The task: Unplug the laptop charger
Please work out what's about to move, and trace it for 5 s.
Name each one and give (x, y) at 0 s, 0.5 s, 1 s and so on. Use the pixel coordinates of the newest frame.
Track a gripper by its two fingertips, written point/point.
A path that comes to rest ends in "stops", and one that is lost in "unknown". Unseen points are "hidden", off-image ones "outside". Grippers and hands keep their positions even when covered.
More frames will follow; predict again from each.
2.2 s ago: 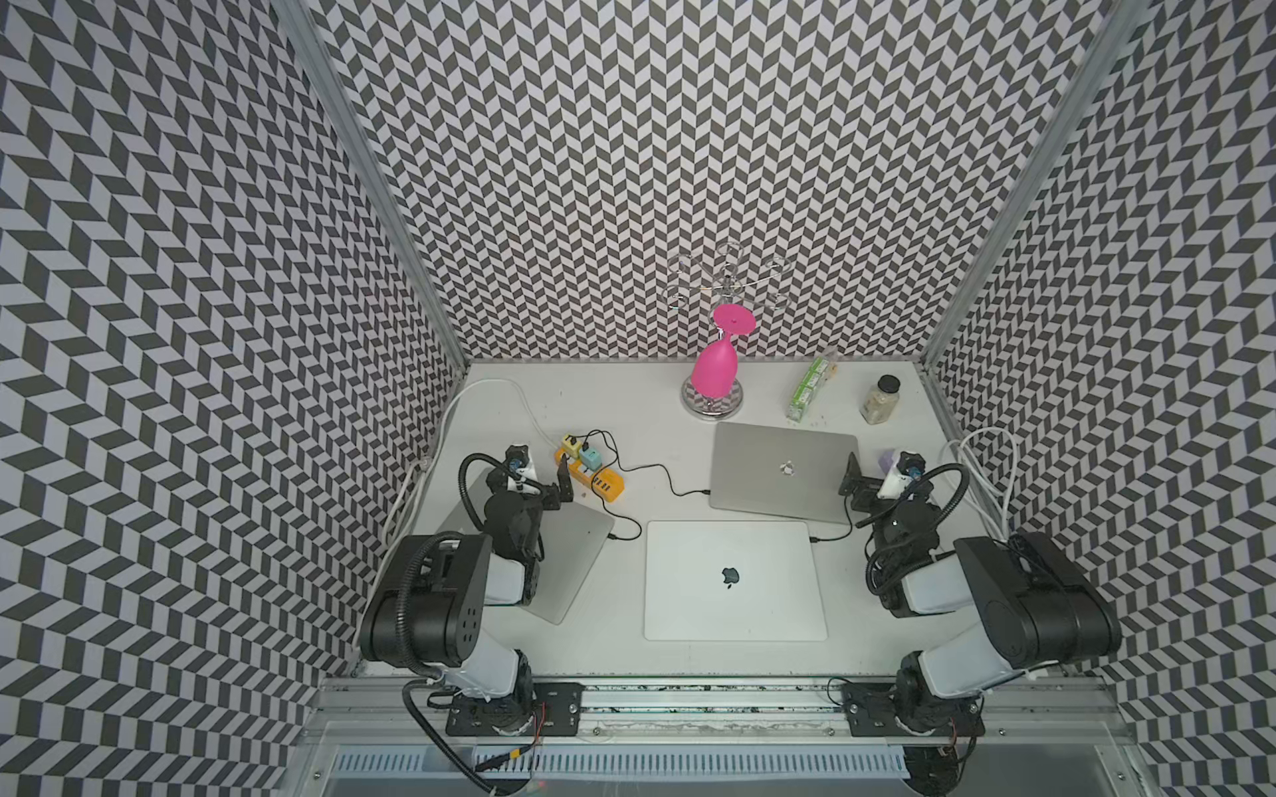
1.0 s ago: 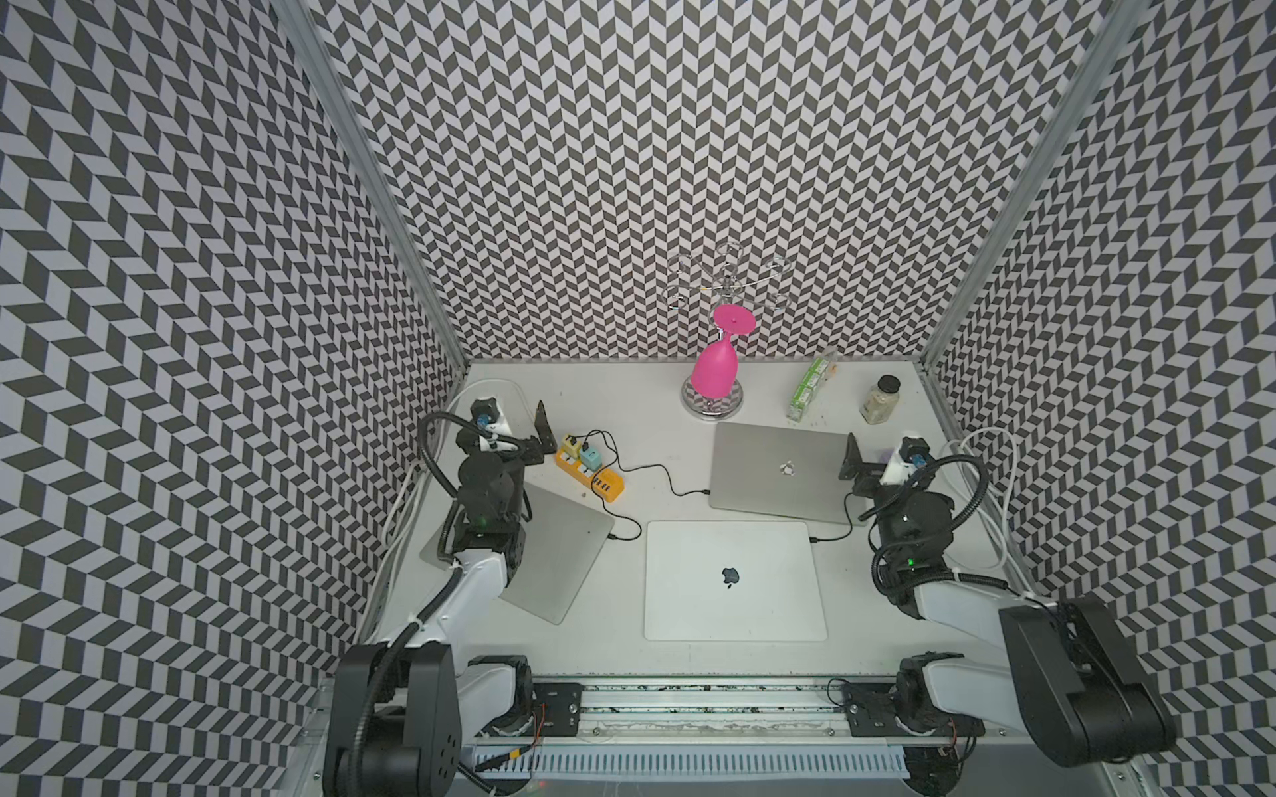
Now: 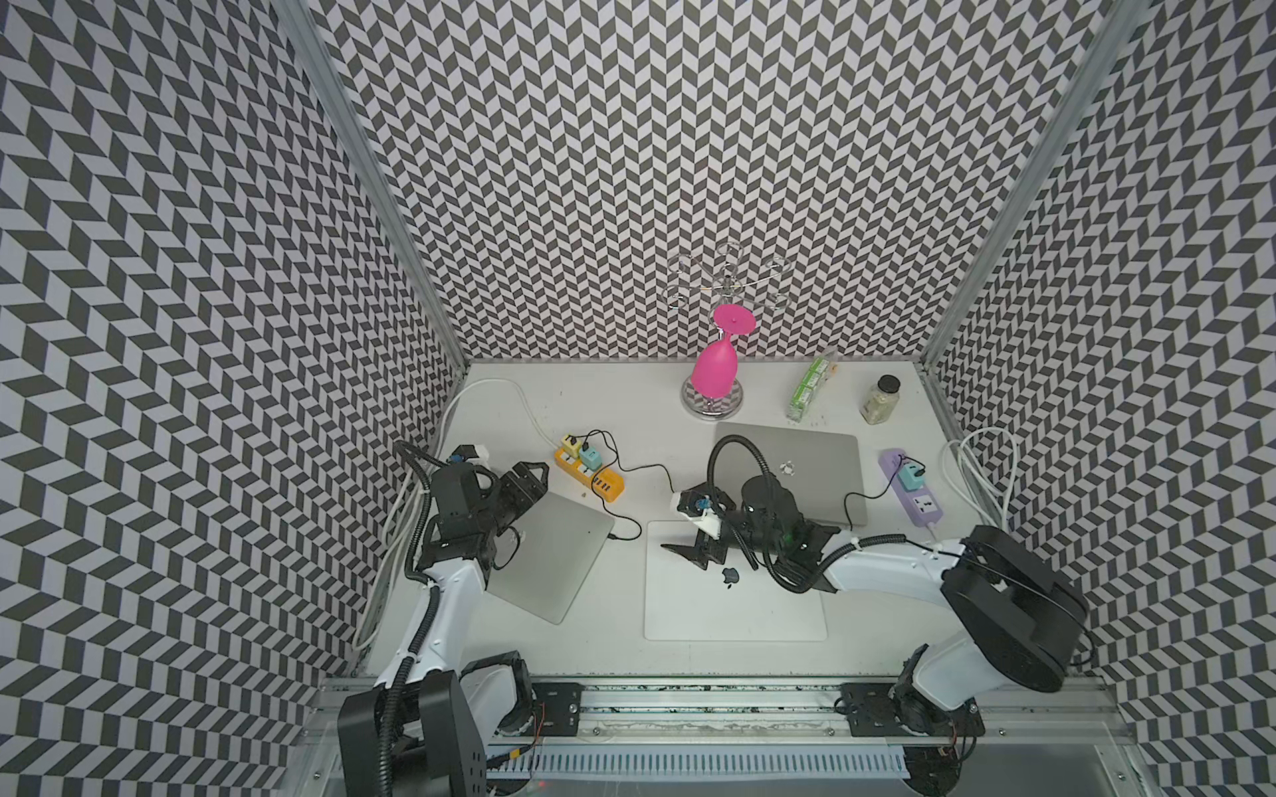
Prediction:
left gripper: (526, 464)/(548, 468) (536, 478)/(556, 484) (544, 488)/(562, 497) (545, 490)/(562, 499) (546, 491)/(562, 501) (549, 494)/(565, 504) (557, 499)/(573, 509) (564, 504)/(580, 514) stops
right gripper: (660, 546)/(684, 502) (632, 540)/(657, 508) (610, 537)/(635, 513) (610, 540)/(632, 516) (610, 544)/(628, 520) (611, 547)/(625, 524) (613, 549)/(624, 527) stops

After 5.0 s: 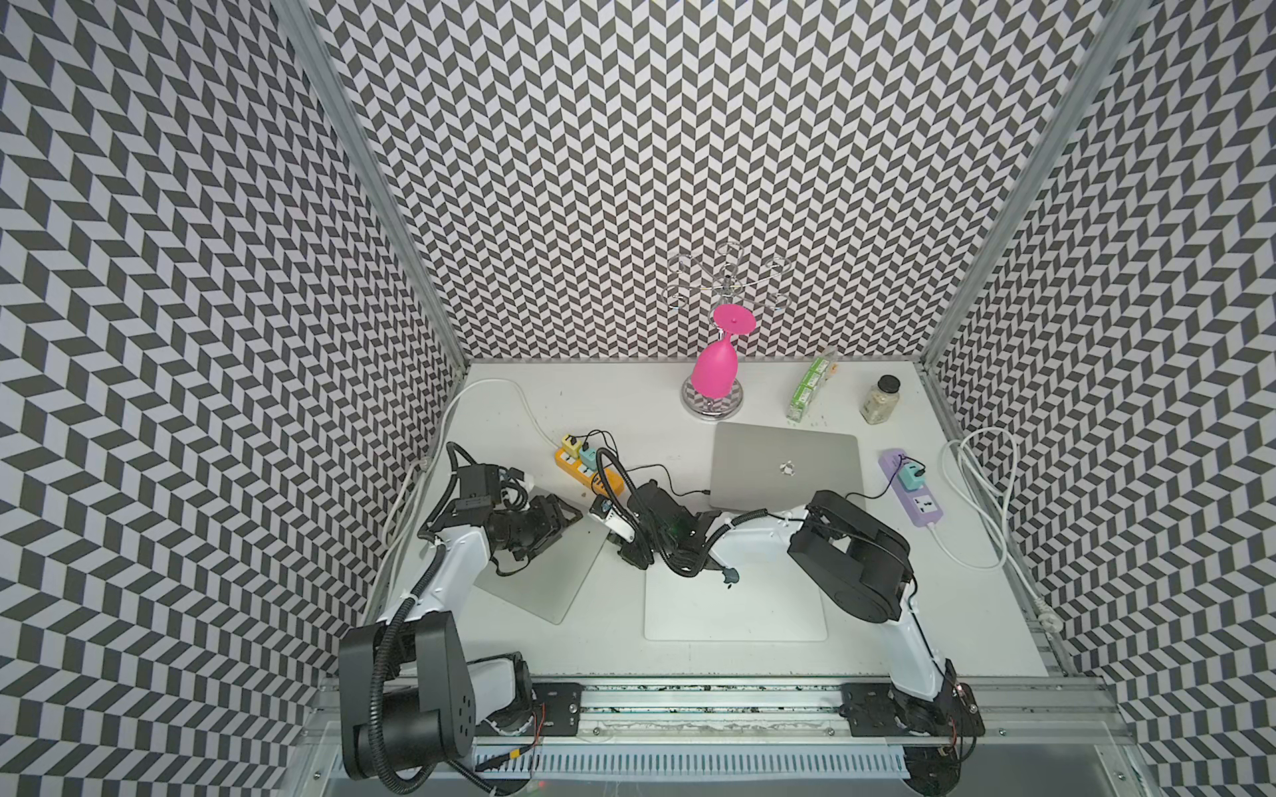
left gripper: (566, 506)/(582, 516) (570, 508)/(584, 518) (573, 528)/(582, 535) (566, 532)/(574, 538) (568, 543)/(574, 549) (567, 540)/(573, 546) (566, 538)/(572, 544) (566, 538)/(572, 544) (566, 538)/(572, 544) (563, 537)/(569, 543) (560, 528)/(565, 534)
right gripper: (614, 544)/(620, 534) (614, 542)/(618, 534) (614, 542)/(618, 534) (614, 542)/(618, 534) (614, 542)/(618, 534) (614, 542)/(618, 534) (616, 542)/(620, 534) (619, 542)/(623, 534) (622, 542)/(626, 534) (618, 537)/(626, 527) (609, 523)/(625, 509)

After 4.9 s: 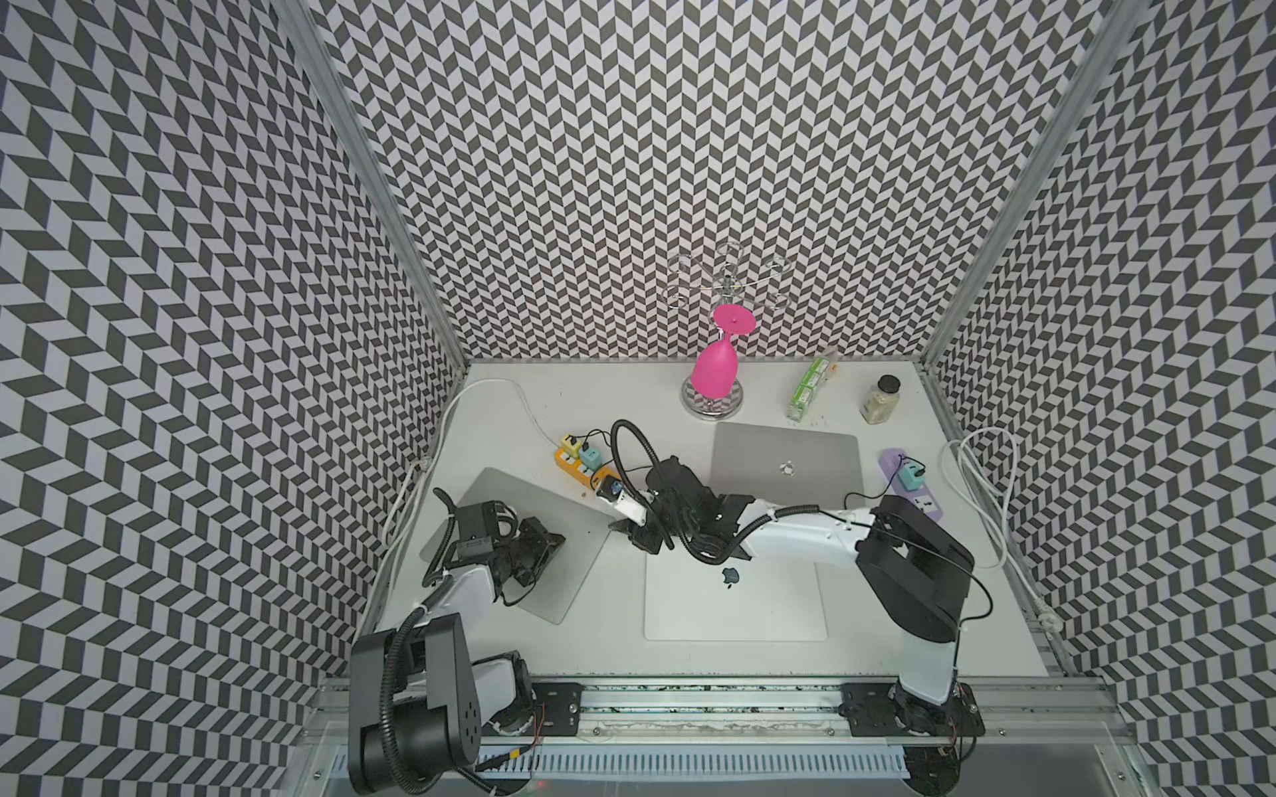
left gripper: (560, 534)/(566, 540) (557, 506)/(563, 512) (553, 478)/(559, 484) (550, 464)/(554, 468) (550, 464)/(554, 468) (550, 462)/(554, 466) (550, 457)/(554, 461) (553, 452)/(557, 456) stops
right gripper: (610, 528)/(626, 514) (603, 503)/(619, 488) (596, 477)/(612, 462) (590, 470)/(606, 452) stops

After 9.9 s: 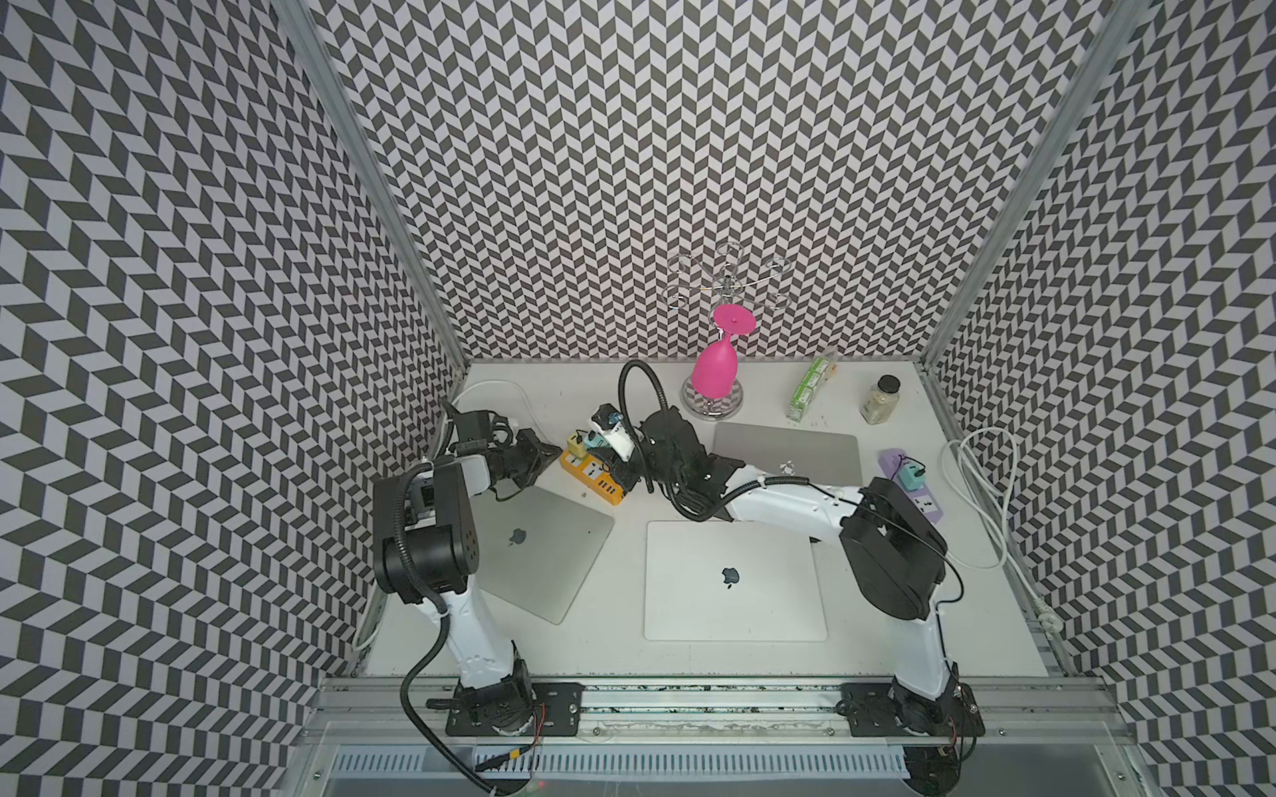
teal charger adapter: (596, 442) (610, 416) (618, 409) (624, 411) (619, 426) (615, 437) stops
black charging cable: (628, 460) (634, 448) (641, 433) (645, 426) (639, 433) stops
right gripper: (590, 450)/(604, 436) (606, 426)/(618, 410) (613, 417)/(626, 403) (619, 419)/(632, 405) (615, 436)/(627, 420) (611, 447)/(623, 431) (612, 446)/(624, 426) (614, 439)/(628, 420) (608, 425)/(622, 409) stops

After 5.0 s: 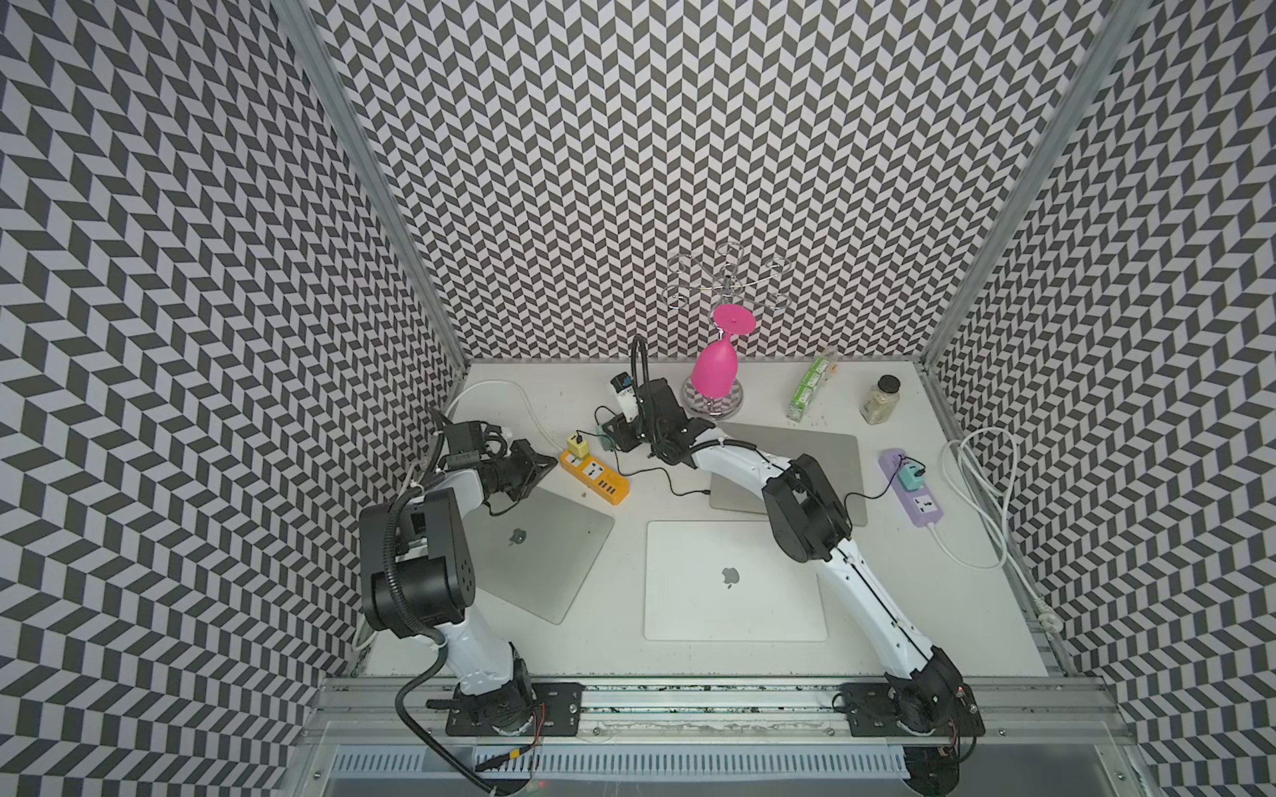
left gripper: (554, 458)/(558, 462) (554, 458)/(558, 462) (554, 458)/(558, 462) (557, 461)/(561, 465) (559, 467)/(563, 470) (576, 464)/(584, 471) (615, 465)/(630, 467) (663, 469)/(683, 461) (675, 486)/(691, 474) (682, 495)/(695, 485) (692, 500)/(702, 490)
right gripper: (604, 430)/(618, 416) (608, 426)/(622, 412) (611, 422)/(625, 408) (596, 445)/(612, 430) (605, 465)/(619, 450) (657, 463)/(673, 450) (700, 460)/(714, 450) (728, 462)/(739, 455) (734, 468)/(742, 462) (734, 478)/(740, 474) (734, 494)/(740, 490)

